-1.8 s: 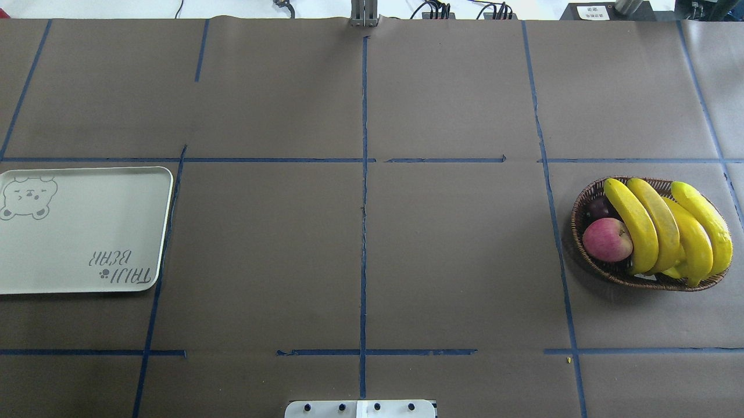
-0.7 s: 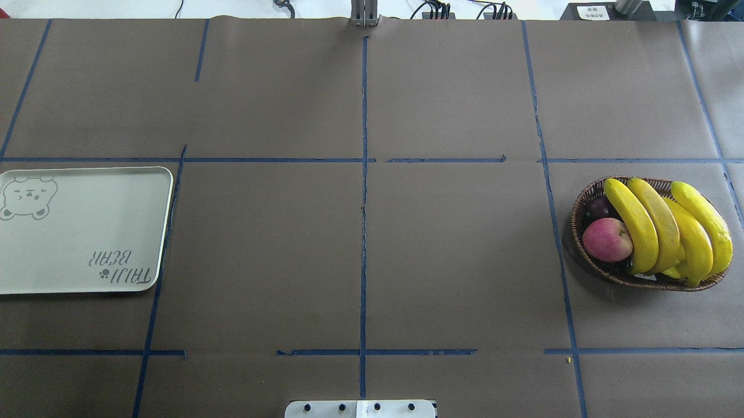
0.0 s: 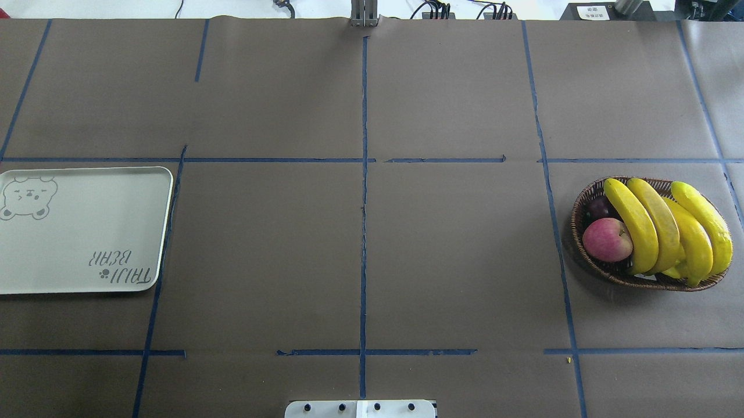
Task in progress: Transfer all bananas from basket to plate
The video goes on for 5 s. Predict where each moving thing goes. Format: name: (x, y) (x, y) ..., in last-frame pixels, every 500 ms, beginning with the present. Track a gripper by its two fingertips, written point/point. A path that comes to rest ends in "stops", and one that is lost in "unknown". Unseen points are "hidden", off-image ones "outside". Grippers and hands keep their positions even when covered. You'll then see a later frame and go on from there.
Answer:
robot's right gripper: outside outside outside outside outside (731, 220)/outside (719, 225)/outside (717, 230)/outside (713, 235)/outside stops

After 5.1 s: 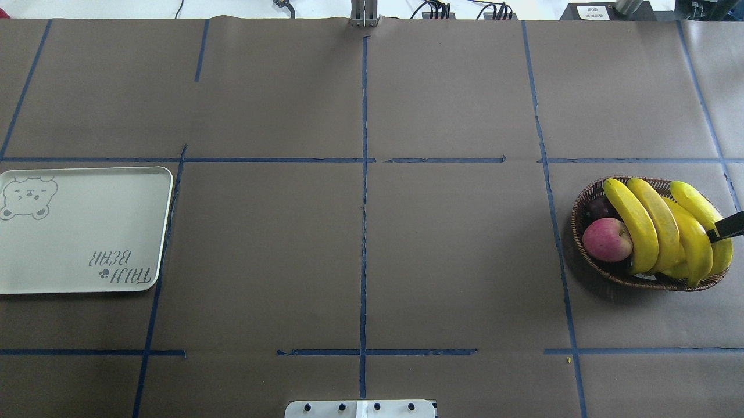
yellow banana: (708, 222) (711, 219) (727, 191) (740, 160) (707, 122) (611, 112) (502, 143) (415, 171) (388, 192) (362, 212) (355, 218)
robot's left gripper: outside outside outside outside outside outside/(35, 141) (128, 128)/(157, 103) (225, 128)/(250, 93) (291, 162)/(321, 130) (332, 187)/(364, 158) (341, 202)/(373, 175)
robot's right gripper: (707, 237)/(739, 234) (705, 240)/(729, 237) (714, 234)/(728, 232) outside (721, 139)/(738, 138) (579, 119)/(596, 122) (466, 154)/(482, 159) (392, 199)/(409, 203) (355, 235)/(373, 237) (346, 240)/(364, 241) (345, 240)/(363, 241)

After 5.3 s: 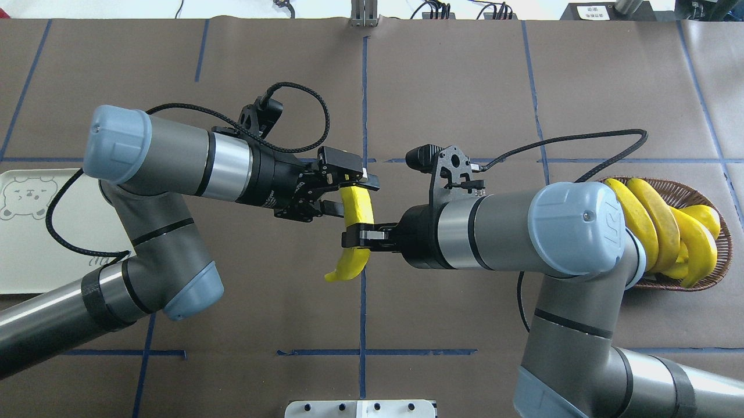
yellow banana: (355, 219) (355, 218) (344, 205) (270, 182) (131, 178) (45, 202) (23, 217) (22, 225) stops
robot's left gripper: (345, 210)/(377, 184) (360, 206)/(373, 196) (352, 198)/(365, 188) (289, 169)/(302, 159) (140, 164)/(154, 160) (37, 194)/(53, 190) (20, 208)/(36, 204) (13, 209)/(34, 205) (6, 200)/(51, 193) (41, 179)/(90, 167) (137, 187)/(184, 168)
robot's right gripper: (345, 240)/(362, 241) (344, 240)/(361, 241) (334, 238)/(379, 241) (352, 227)/(399, 232) (409, 186)/(457, 196) (433, 173)/(482, 181) (436, 169)/(484, 177) (437, 167)/(486, 175) (466, 170)/(514, 177) (579, 181)/(625, 178) (685, 200)/(731, 203)

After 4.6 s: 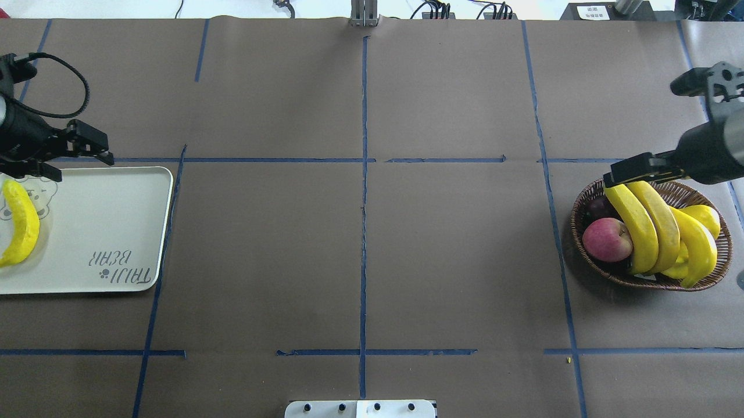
yellow banana: (697, 244) (697, 244) (697, 244) (697, 244) (697, 244) (697, 244) (697, 244) (697, 239) (728, 182) (636, 156) (524, 135)
robot's left gripper: (64, 177)/(113, 162) (156, 194)/(202, 174) (180, 202)/(225, 181) (183, 202)/(229, 180) (184, 203)/(229, 181) (185, 203)/(230, 182) (185, 203)/(230, 182) (185, 203)/(230, 181) (185, 202)/(230, 181) (199, 201)/(245, 179) (241, 190)/(280, 159)
robot's right gripper: (611, 182)/(658, 179) (694, 206)/(740, 211) (707, 225)/outside (702, 226)/(741, 236) (696, 229)/(736, 240) (687, 239)/(726, 248) (688, 242)/(721, 250) (694, 240)/(710, 243) (741, 196)/outside (680, 147)/(696, 150) (526, 138)/(543, 141)

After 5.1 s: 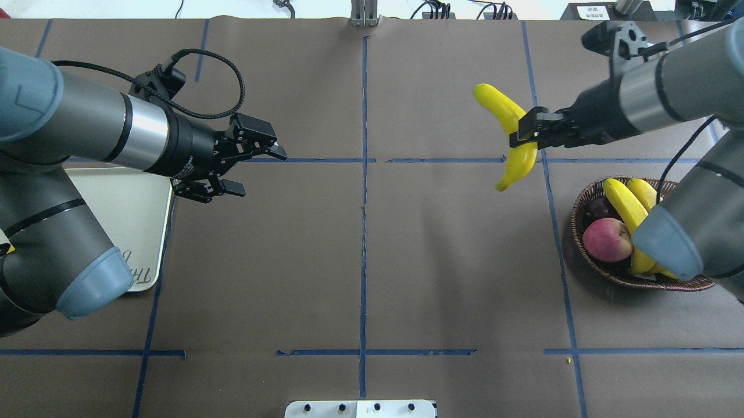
yellow banana: (513, 132) (415, 173) (364, 193) (354, 199) (353, 201) (355, 197) (304, 192) (228, 187) (110, 207) (65, 221) (49, 224)
robot's left gripper: (244, 189)/(283, 157) (283, 177)/(316, 135) (309, 173)/(341, 130) (327, 190)/(361, 148) (346, 196)/(370, 167) (350, 185)/(364, 168) (334, 174)/(347, 159) (230, 173)/(245, 165) (113, 193)/(131, 189) (69, 205)/(87, 201) (48, 207)/(67, 203)
robot's right gripper: (511, 142)/(529, 145) (401, 195)/(421, 195) (355, 220)/(377, 220) (349, 224)/(371, 223) (347, 225)/(370, 224) (341, 227)/(379, 226) (337, 231)/(392, 231) (376, 223)/(433, 224) (420, 200)/(475, 206) (426, 194)/(481, 201) (427, 192)/(481, 199)

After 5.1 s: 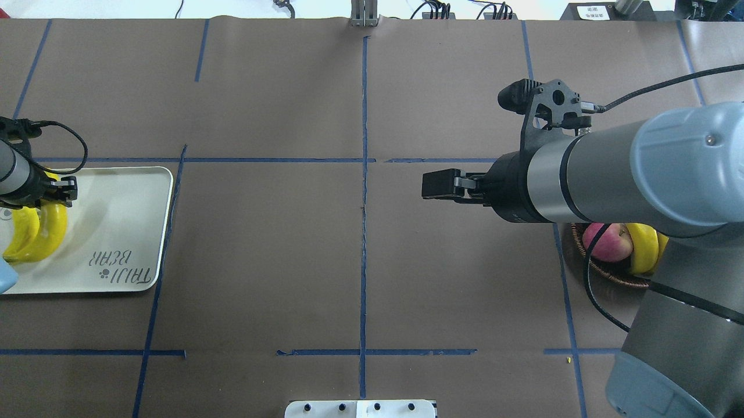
robot's left gripper: (46, 207)/(67, 203) (37, 200)/(86, 193) (84, 185)/(133, 173) (162, 188)/(210, 169) (219, 204)/(265, 181) (245, 200)/(288, 175) (255, 198)/(295, 171) stops
robot's right gripper: (427, 192)/(482, 198) (464, 191)/(519, 197) (574, 202)/(629, 198) (658, 211)/(712, 199) (661, 206)/(706, 196) (660, 206)/(702, 203) (662, 211)/(702, 213) (658, 237)/(692, 237) (658, 245)/(688, 243) (661, 246)/(689, 244) (667, 238)/(695, 236)

